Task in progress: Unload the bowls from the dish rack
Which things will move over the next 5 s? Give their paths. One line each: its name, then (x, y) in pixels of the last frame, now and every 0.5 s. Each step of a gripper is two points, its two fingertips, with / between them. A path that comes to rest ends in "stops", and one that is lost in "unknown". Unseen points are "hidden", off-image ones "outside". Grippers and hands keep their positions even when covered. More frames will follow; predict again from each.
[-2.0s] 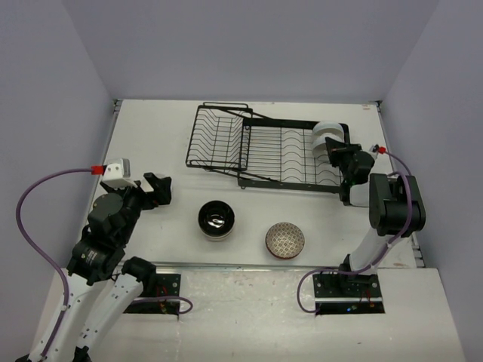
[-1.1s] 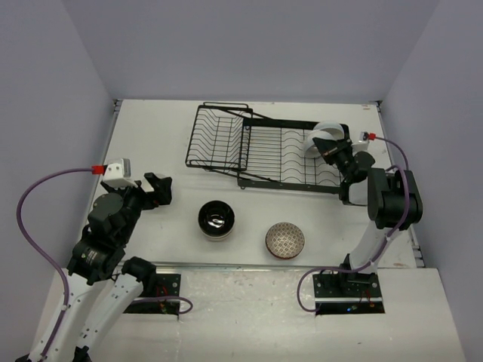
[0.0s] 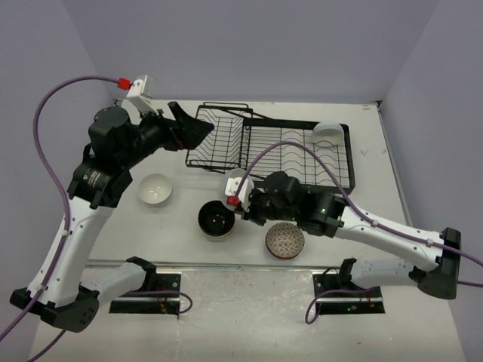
white bowl: (237, 186) hidden (250, 185) (239, 176) (159, 154) (149, 173) (151, 179) (153, 182) (155, 186) stops
robot's left gripper: (189, 125)/(212, 125) (233, 171)/(253, 180) (233, 178)/(235, 179) (222, 171)/(223, 172) (138, 153)/(139, 152) (132, 186)/(133, 186) (135, 188)/(136, 188) (137, 191)/(138, 191) (138, 193)/(140, 191) (142, 194)/(142, 194) (140, 195)/(140, 195)
robot's right gripper: (235, 209)/(235, 209) (244, 212)/(244, 212) (243, 206)/(243, 206) (240, 209)/(245, 187) (255, 194)/(273, 166) (272, 177)/(301, 155) (272, 180)/(300, 158) (270, 184)/(296, 160) stops

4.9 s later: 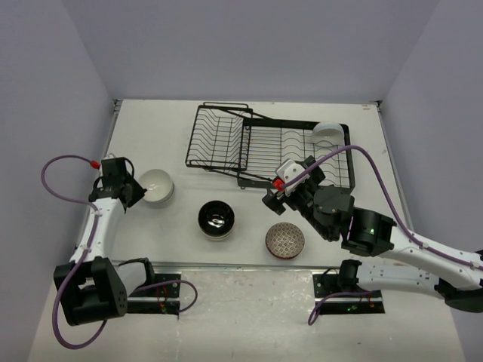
white bowl: (328, 134) (328, 134) (328, 134) (328, 134) (328, 134) (328, 134) (328, 134) (328, 131) (326, 128) (325, 125) (332, 119)
robot's left gripper: (140, 195)/(140, 195) (141, 197)/(142, 195) (133, 201)/(152, 186) (126, 179)/(149, 165) (155, 168)/(183, 168) (147, 171)/(178, 170) (148, 172)/(179, 171) stops
robot's right gripper: (268, 185)/(294, 161) (268, 186)/(294, 161) (267, 186)/(292, 162) (275, 164)/(301, 148) (326, 132)/(348, 118) (333, 134)/(343, 120) (336, 126)/(339, 123) (336, 120)/(337, 118) (332, 116)/(332, 115) (333, 114)/(334, 113) (342, 111)/(342, 110)

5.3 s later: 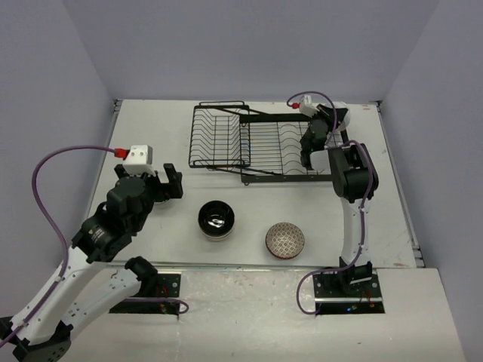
white bowl: (336, 116) (330, 113) (311, 118) (299, 156) (296, 166) (296, 166) (283, 167) (193, 146) (156, 157) (154, 180) (156, 184)
robot's left gripper: (149, 173)/(180, 173) (152, 173)/(183, 173) (194, 153)/(221, 157) (269, 149)/(296, 159) (273, 158)/(278, 160) (277, 157)/(277, 157) (264, 157)/(265, 157) (178, 134)/(178, 134) (131, 177)/(131, 176) (138, 187)/(138, 187) (140, 192)/(140, 192)
robot's right gripper: (345, 108)/(346, 108) (350, 102)/(352, 102) (329, 121)/(330, 121) (310, 161)/(311, 161) (312, 170)/(314, 170) (312, 170)/(313, 170) (304, 165)/(317, 167) (308, 167)/(332, 171) (300, 176)/(326, 180) stops

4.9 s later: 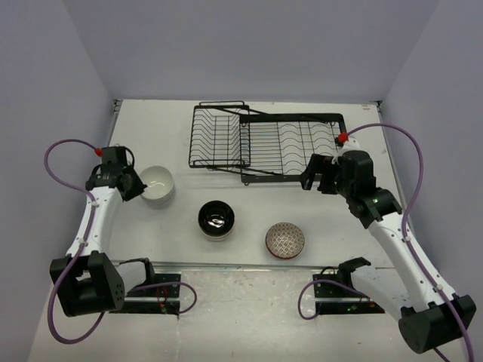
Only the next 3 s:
robot's left gripper: (140, 192)/(140, 192) (139, 193)/(141, 191) (129, 197)/(152, 183) (122, 170)/(153, 162) (94, 199)/(128, 192) (88, 202)/(123, 194) (89, 201)/(124, 194)
robot's right gripper: (301, 177)/(326, 179) (298, 178)/(323, 179) (298, 178)/(323, 179) (313, 174)/(340, 175) (354, 197)/(387, 197) (361, 201)/(394, 204) (358, 201)/(391, 204)

